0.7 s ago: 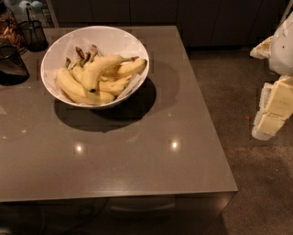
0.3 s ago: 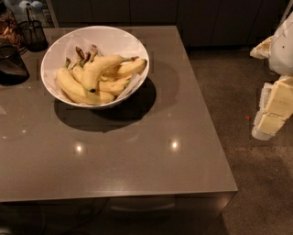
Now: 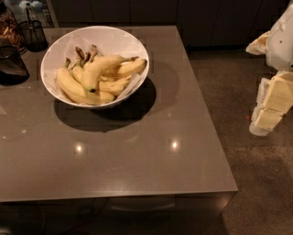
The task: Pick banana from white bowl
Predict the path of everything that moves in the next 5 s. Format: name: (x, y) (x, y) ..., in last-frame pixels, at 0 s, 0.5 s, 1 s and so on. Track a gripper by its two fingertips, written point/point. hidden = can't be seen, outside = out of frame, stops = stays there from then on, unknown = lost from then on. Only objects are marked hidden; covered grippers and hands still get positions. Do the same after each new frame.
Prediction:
white robot gripper: (258, 132)/(248, 50) (242, 123)/(223, 45) (229, 116)/(208, 40) (218, 110)/(197, 36) (201, 96)/(179, 29) (187, 82)/(162, 22) (181, 77)/(157, 16) (166, 68)/(135, 10) (160, 67)/(127, 11) (155, 65)/(119, 12) (144, 61)/(104, 11)

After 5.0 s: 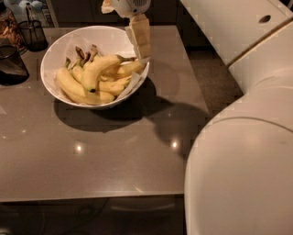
yellow banana: (102, 68) (102, 68) (102, 68) (102, 68) (102, 68) (102, 68) (102, 68) (102, 68) (102, 69) (103, 70) (103, 75)
white robot gripper: (144, 61)/(104, 11) (133, 59)/(101, 19) (126, 59)/(100, 28) (122, 62)/(100, 38) (119, 67)/(102, 49) (118, 72)/(100, 56) (119, 76)/(101, 59) (116, 73)/(106, 60) stops

